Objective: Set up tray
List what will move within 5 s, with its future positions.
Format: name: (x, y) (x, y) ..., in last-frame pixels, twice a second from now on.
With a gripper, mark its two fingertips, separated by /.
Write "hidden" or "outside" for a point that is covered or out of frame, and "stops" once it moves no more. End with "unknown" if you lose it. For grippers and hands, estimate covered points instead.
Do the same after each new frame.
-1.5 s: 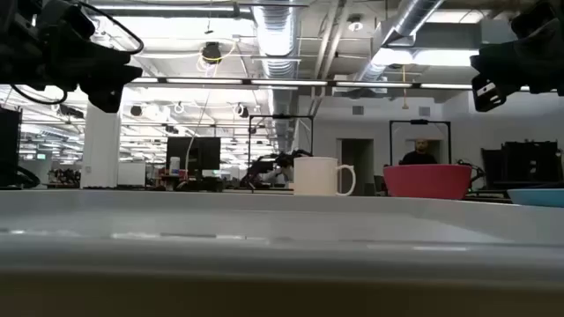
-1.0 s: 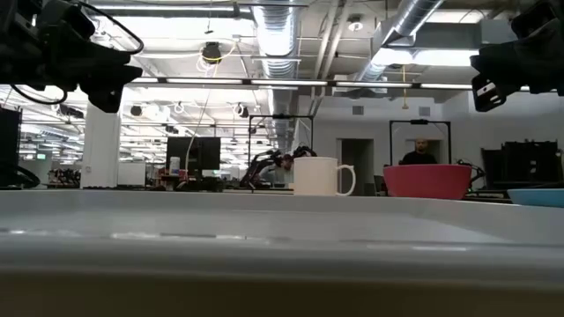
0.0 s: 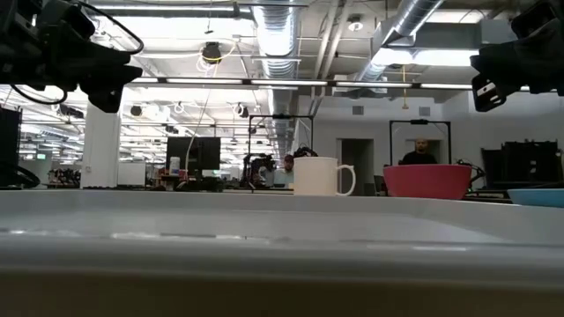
robot's right gripper: (480, 59)/(472, 64) (480, 59)/(472, 64) (480, 59)/(472, 64) outside (450, 22)/(448, 30) (382, 19)/(384, 24) (353, 103)/(357, 104) (319, 112)/(321, 114) (312, 135)/(312, 134) (315, 144)/(315, 144) (313, 161)/(313, 160)

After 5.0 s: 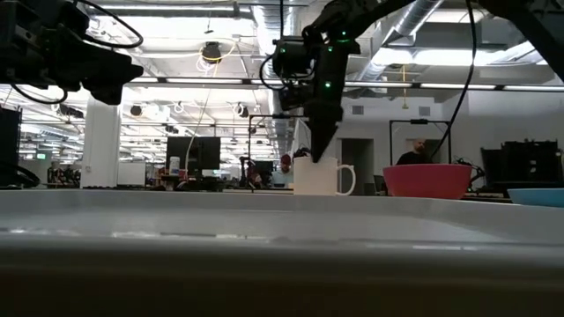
white mug: (319, 177) (330, 155) (340, 132) (371, 113) (395, 166) (385, 174) stops
robot's right gripper: (313, 161)/(313, 160) (315, 160)/(315, 160) (336, 101)/(336, 101) (371, 77)/(371, 77) (388, 137)/(388, 137) (380, 148)/(380, 148) (368, 128)/(367, 129) (330, 53)/(330, 60) (405, 29)/(402, 41) (513, 88)/(505, 98) outside

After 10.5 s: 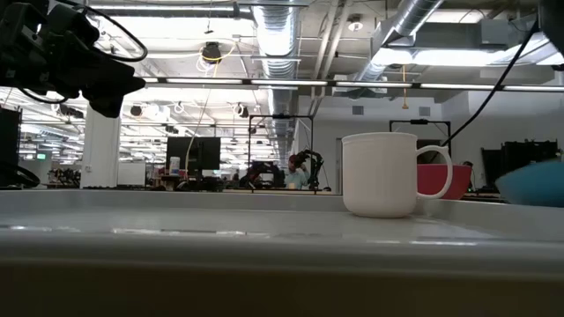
blue plate: (546, 184) (530, 110) (518, 104) (518, 97) (476, 96) (424, 96) (376, 116) (363, 165) (367, 172) (366, 177) (363, 185)
robot's left gripper: (144, 84)/(135, 75) (144, 83)/(135, 75) (144, 84)/(135, 74) (145, 97)/(137, 87) (151, 93)/(143, 83) stops
robot's right gripper: outside outside outside outside outside outside (287, 50)/(287, 50) (240, 191)/(245, 193) (235, 189)/(253, 197) (247, 187)/(280, 204) outside

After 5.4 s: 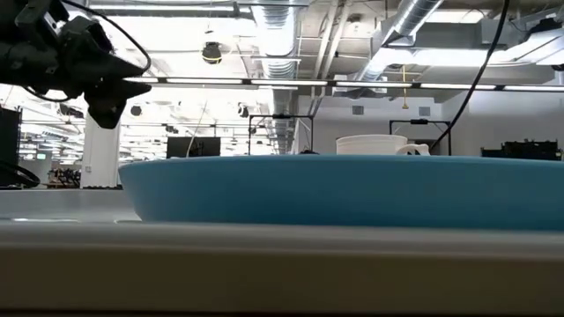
robot's left gripper: (151, 83)/(145, 70) (152, 79)/(145, 65) (152, 78)/(145, 64) (152, 77)/(146, 63) (155, 80)/(150, 66) (156, 82)/(152, 68) (158, 88)/(157, 75) (158, 88)/(157, 75) (157, 97)/(156, 84) stops
robot's right gripper: outside outside outside outside outside outside (429, 6)/(433, 22) (416, 94)/(425, 104) (418, 134)/(425, 140) (430, 157)/(432, 158) (429, 163)/(431, 165)

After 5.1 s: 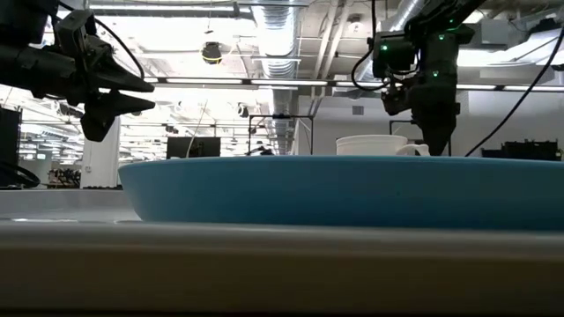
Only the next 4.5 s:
red bowl: hidden hidden hidden hidden hidden hidden hidden (405, 100) (393, 57) (356, 38)
robot's right gripper: (429, 164)/(430, 164) (428, 164)/(428, 164) (427, 164)/(428, 164) (426, 164)/(429, 165) (421, 170)/(424, 170) (424, 172)/(424, 172) (426, 172)/(426, 172) (413, 119)/(413, 119) outside outside

